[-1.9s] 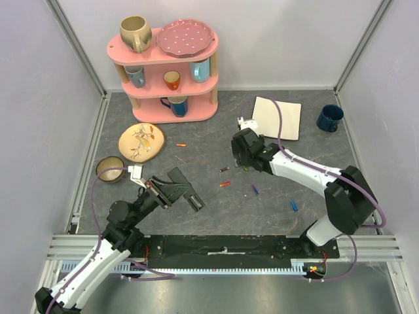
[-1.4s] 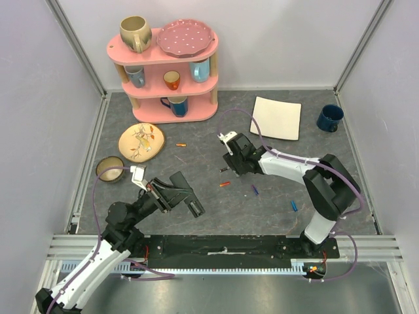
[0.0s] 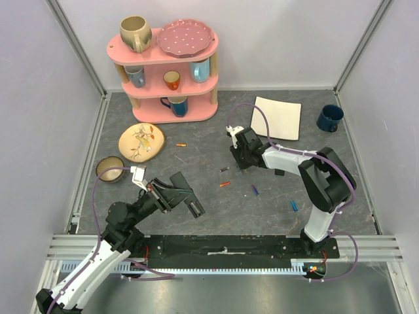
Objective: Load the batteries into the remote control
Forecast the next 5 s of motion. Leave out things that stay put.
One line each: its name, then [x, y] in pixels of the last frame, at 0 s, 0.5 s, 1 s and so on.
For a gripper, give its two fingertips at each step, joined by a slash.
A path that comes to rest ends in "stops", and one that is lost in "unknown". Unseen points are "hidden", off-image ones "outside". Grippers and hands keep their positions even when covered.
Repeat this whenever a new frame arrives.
black remote control: [187, 194] [188, 194] [188, 194] [189, 194] [192, 191] [195, 187] [201, 186] [207, 183] [209, 181] [206, 176] [205, 174]
green battery: [244, 169] [244, 170] [244, 170] [244, 170] [246, 168] [247, 166] [237, 171] [224, 181] [217, 189] [215, 187] [214, 186]
robot's left gripper: [192, 189]/[192, 189] [192, 189]/[192, 189] [192, 188]/[192, 189] [193, 188]/[194, 188] [194, 187]/[194, 188] [198, 184]/[199, 184] [206, 180]/[206, 180] [211, 181]/[212, 180] [213, 176]/[214, 175] [211, 170]/[212, 169] [210, 168]/[211, 168]
robot's right gripper: [238, 165]/[242, 163] [238, 167]/[244, 165] [242, 166]/[243, 166] [241, 166]/[243, 166] [242, 166]/[242, 166] [246, 164]/[246, 164] [236, 166]/[236, 166] [220, 175]/[220, 175] [212, 183]/[212, 183] stops

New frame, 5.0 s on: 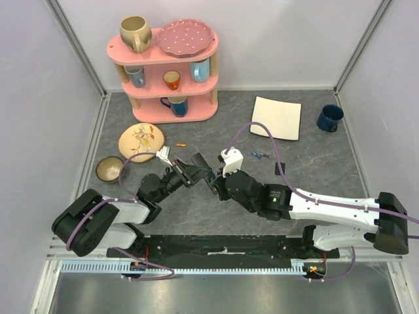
robot's right gripper: [214, 181]/[214, 181] [214, 181]/[214, 181] [213, 181]/[213, 181] [212, 185]/[212, 185] [211, 187]/[211, 187] [211, 187]/[211, 187] [210, 187]/[211, 187] [208, 188]/[211, 186] [206, 188]/[212, 185] [211, 185]/[211, 185] [213, 177]/[213, 177]

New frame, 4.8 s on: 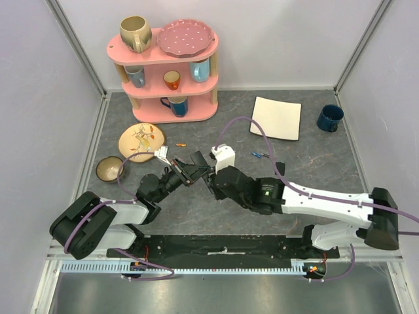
black remote control: [204, 173] [206, 171] [208, 169] [209, 167] stops
robot's right gripper: [211, 182]/[211, 182] [216, 180]/[216, 180] [217, 175]/[217, 175] [216, 176]/[216, 176] [215, 177]/[215, 177] [214, 178]/[216, 177] [214, 178]/[218, 176] [211, 177]/[215, 175] [212, 177]/[216, 175] [213, 176]/[216, 174] [215, 174]/[215, 174]

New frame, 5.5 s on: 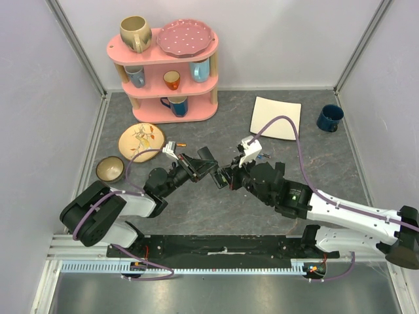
robot's right gripper: [221, 167]/[221, 167] [222, 167]/[222, 167] [223, 164]/[223, 164] [222, 164]/[222, 164] [220, 168]/[220, 168] [216, 169]/[216, 169] [215, 170]/[217, 170] [214, 170]/[218, 168] [214, 170]/[221, 167] [215, 164]/[224, 161] [221, 161]/[235, 157]

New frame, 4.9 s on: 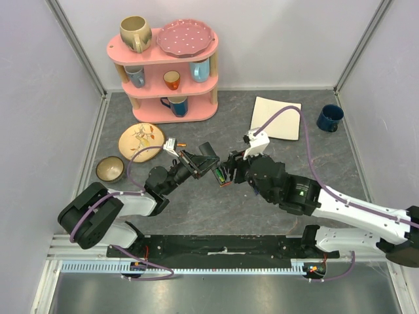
robot's right gripper: [220, 162]/[234, 157] [220, 173]/[233, 171] [216, 173]/[226, 173] [216, 171]/[225, 173] [215, 171]/[224, 174] [215, 171]/[224, 174] [216, 171]/[223, 174] [216, 173]/[223, 176] stops

